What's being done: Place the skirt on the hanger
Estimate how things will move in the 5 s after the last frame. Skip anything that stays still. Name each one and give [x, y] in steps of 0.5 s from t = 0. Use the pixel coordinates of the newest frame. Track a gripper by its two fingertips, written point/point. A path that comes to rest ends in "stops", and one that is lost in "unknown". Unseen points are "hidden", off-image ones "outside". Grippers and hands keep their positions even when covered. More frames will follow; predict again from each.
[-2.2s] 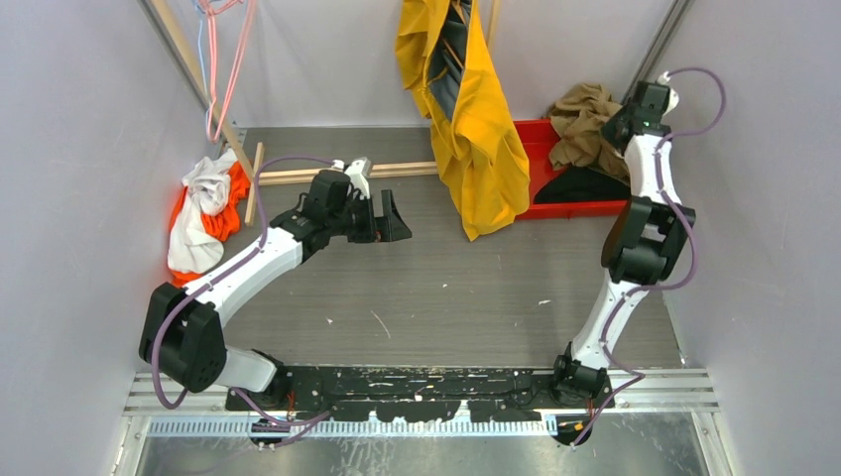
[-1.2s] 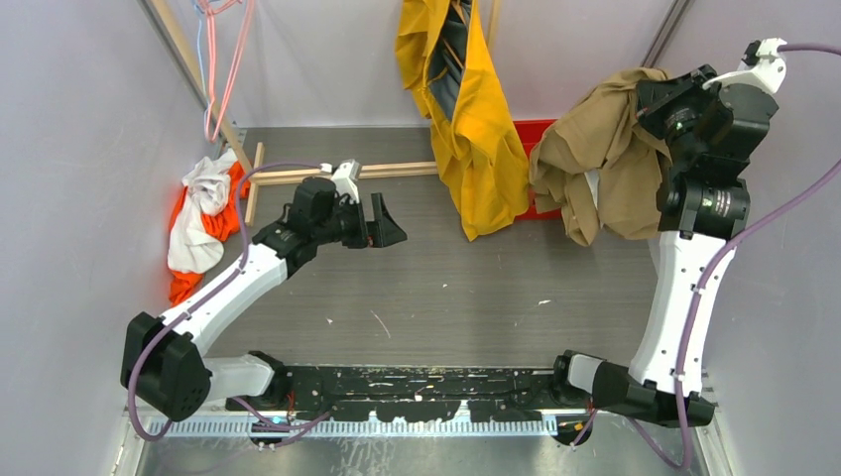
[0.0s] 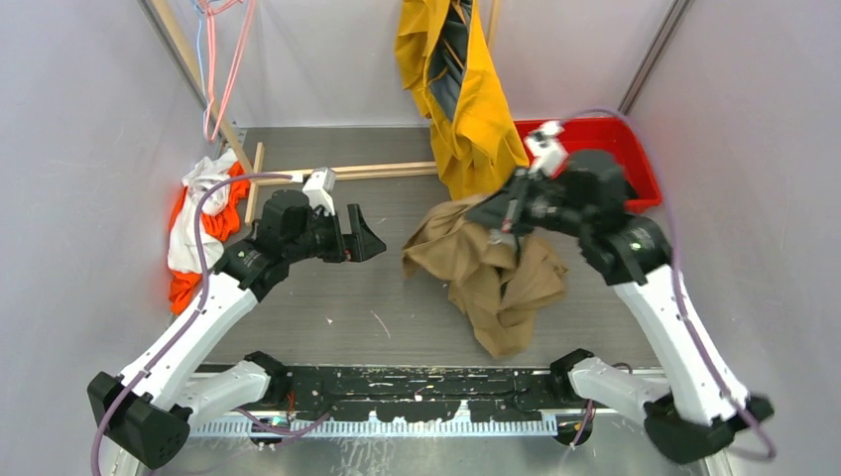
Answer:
tan skirt: [489, 271] [429, 299] [417, 305] stops
robot's left gripper: [354, 244]/[384, 244] [329, 251]/[362, 250] [344, 275]/[375, 276] [352, 333]/[384, 341] [375, 337]/[403, 342] [371, 309]/[378, 309] [354, 285]/[360, 285] [342, 214]/[348, 214] [356, 297]/[379, 298] [359, 302]/[393, 301] [366, 336]/[401, 338]
robot's right gripper: [466, 214]/[467, 214] [382, 306]/[399, 296] [414, 305]/[437, 294] [427, 354]/[446, 337] [427, 351]/[441, 339] [438, 326]/[441, 324] [467, 301]/[470, 300] [478, 273]/[481, 273] [473, 318]/[476, 318] [467, 314]/[470, 313] [466, 313]/[470, 312]

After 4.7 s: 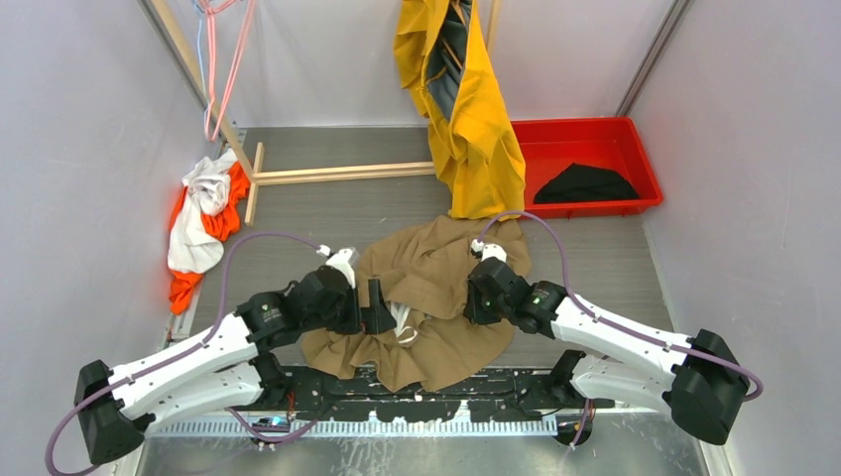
tan skirt: [415, 304] [415, 304] [414, 301] [405, 286] stops
robot's left gripper: [361, 321]/[395, 322] [369, 338]/[400, 338] [359, 306]/[364, 305] [337, 277]/[343, 276] [338, 279]/[344, 278] [338, 285]/[350, 284] [345, 300]/[360, 300] [341, 282]/[363, 282] [267, 98]/[303, 91] [174, 82]/[204, 67] [195, 79]/[220, 66]
robot's right gripper: [467, 313]/[470, 312] [466, 311]/[470, 310] [468, 309]/[471, 309] [453, 291]/[457, 291] [468, 285]/[472, 285] [471, 303]/[480, 303] [464, 294]/[481, 294] [463, 297]/[479, 296] [458, 290]/[474, 287] stops

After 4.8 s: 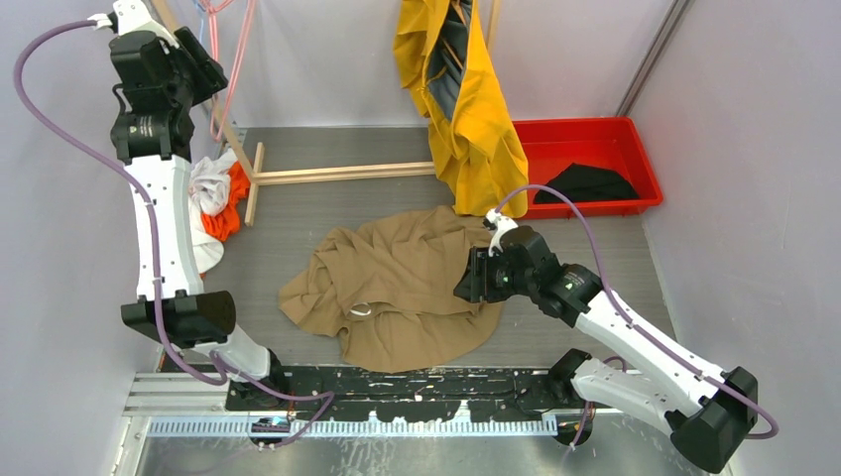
robot's left gripper: [192, 78]/[218, 64] [197, 79]/[221, 67] [193, 77]/[216, 66] [210, 95]/[230, 85] [212, 99]/[231, 90] [216, 103]/[234, 94] [208, 105]/[228, 96] [191, 106]/[213, 97] [182, 107]/[207, 96] [176, 108]/[201, 98] [169, 106]/[195, 95]
robot's right gripper: [455, 292]/[471, 290] [452, 292]/[467, 290] [450, 295]/[465, 292] [449, 298]/[464, 296] [447, 300]/[462, 298] [446, 300]/[461, 298] [445, 302]/[460, 300] [444, 303]/[459, 300] stops

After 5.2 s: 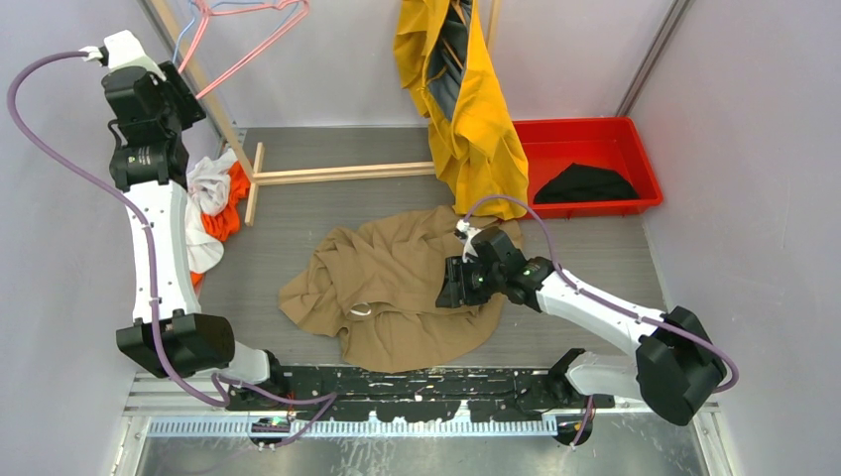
pink wire hanger: [233, 45] [230, 43] [232, 43] [233, 42] [232, 42] [218, 44] [205, 44] [233, 42] [262, 40] [277, 42] [313, 43]
pink wire hanger: [230, 45] [228, 43] [229, 43] [230, 42] [230, 42] [215, 44] [202, 44] [230, 42] [260, 40] [275, 42] [311, 43]
blue wire hanger: [223, 46] [222, 45] [222, 45] [223, 45] [223, 45] [211, 46] [199, 46] [225, 44] [252, 42] [269, 44] [305, 46]
robot's left gripper: [163, 107]/[189, 96] [148, 97]/[175, 85] [160, 98]/[185, 87] [167, 96]/[191, 85] [174, 94]/[196, 83] [187, 97]/[207, 87] [205, 90]/[210, 87] [230, 76]/[236, 74] [256, 78]/[268, 76] [272, 88]/[282, 87] [312, 89]/[321, 90]
robot's right gripper: [437, 304]/[451, 302] [435, 306]/[449, 304] [434, 306]/[448, 304] [433, 307]/[447, 305] [432, 308]/[446, 306] [432, 307]/[445, 305] [431, 307]/[445, 305] [431, 307]/[445, 305] [398, 234]/[412, 231] [350, 90]/[362, 93] [346, 83]/[357, 88]

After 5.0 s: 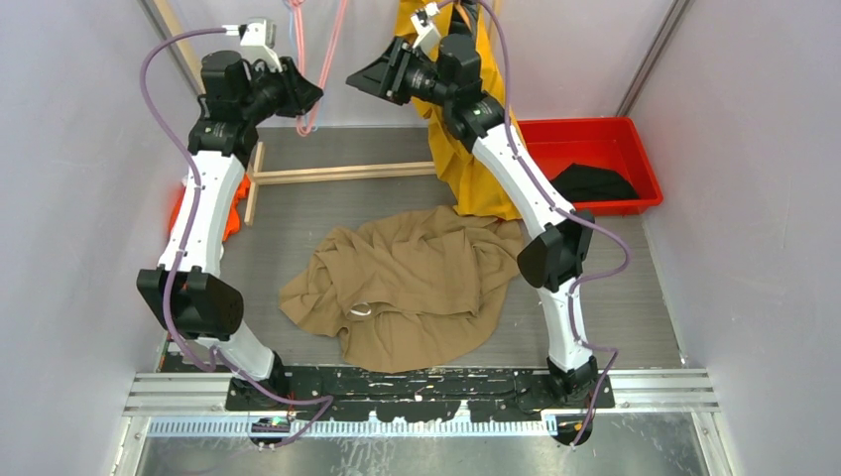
pink wire hanger: [317, 43] [321, 43] [321, 43] [321, 43] [322, 43] [325, 43] [326, 43] [324, 44] [347, 45] [360, 41] [368, 37]
robot's left gripper: [314, 90]/[322, 90] [316, 107]/[336, 109] [320, 119]/[337, 121] [325, 119]/[341, 122] [332, 123]/[345, 126] [337, 126]/[349, 129] [335, 125]/[347, 129] [314, 124]/[341, 127] [296, 121]/[324, 122] [289, 125]/[316, 122] [276, 128]/[305, 124]
robot's right gripper: [345, 84]/[355, 88] [324, 95]/[336, 97] [326, 83]/[337, 84] [315, 89]/[325, 90] [313, 87]/[322, 88] [312, 88]/[318, 88] [314, 86]/[314, 86] [316, 86]/[317, 86] [323, 82]/[324, 82] [326, 83]/[327, 83] [333, 65]/[333, 64]

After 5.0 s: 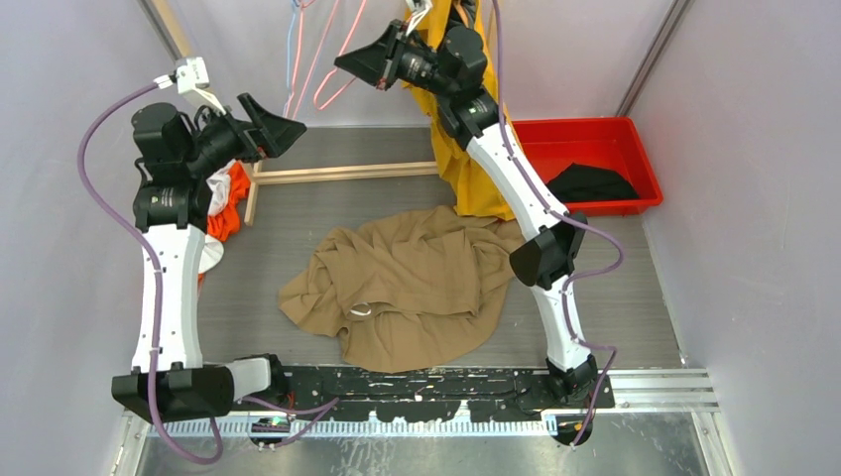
pink wire hanger: [368, 37] [356, 43] [332, 100] [367, 250] [390, 309] [396, 313] [392, 308] [387, 303] [383, 297] stops
robot's left gripper: [276, 129]/[304, 124] [267, 130]/[297, 124] [263, 139]/[294, 130] [280, 183]/[306, 175] [348, 236]/[373, 236] [359, 235]/[382, 228] [339, 255]/[366, 227] [350, 273]/[373, 243] [368, 255]/[369, 254] [358, 254]/[359, 252] [353, 260]/[354, 258]
robot's right gripper: [334, 63]/[334, 63] [323, 80]/[323, 79] [322, 161]/[322, 160] [390, 299]/[389, 298] [426, 359]/[425, 358] [426, 357]/[425, 356] [424, 348]/[424, 347] [409, 339]/[409, 338] [405, 329]/[405, 328] [409, 298]/[424, 279] [379, 307]/[392, 283]

